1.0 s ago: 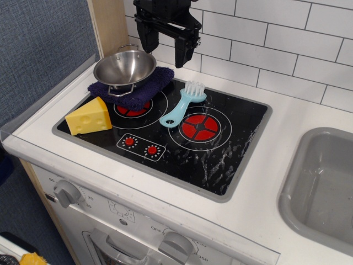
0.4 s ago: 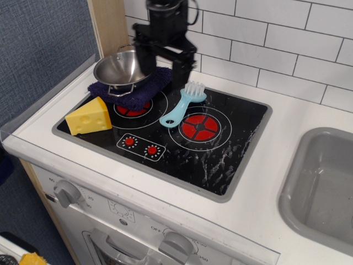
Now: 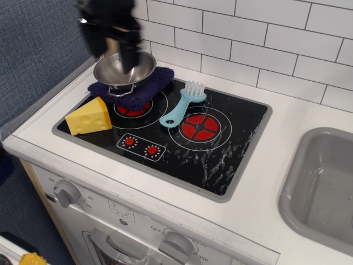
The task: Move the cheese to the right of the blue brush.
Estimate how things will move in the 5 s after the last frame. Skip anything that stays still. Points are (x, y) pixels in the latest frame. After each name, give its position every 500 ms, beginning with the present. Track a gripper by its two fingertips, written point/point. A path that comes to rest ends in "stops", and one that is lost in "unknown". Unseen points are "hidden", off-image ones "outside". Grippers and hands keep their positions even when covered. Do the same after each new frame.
yellow cheese wedge: (90, 118) (90, 118) (90, 118) (89, 117) (87, 115) (124, 97) (201, 93) (239, 99) (242, 98) (244, 96) (244, 96)
black robot gripper: (98, 57)/(127, 73) (80, 87)/(106, 106) (62, 118)/(85, 139) (70, 123)/(88, 141) (76, 125)/(83, 139) (114, 111)/(125, 119) (188, 110)/(208, 115) (225, 115)/(245, 120) (229, 115)/(248, 118) (221, 108)/(253, 116) (215, 92)/(254, 103)

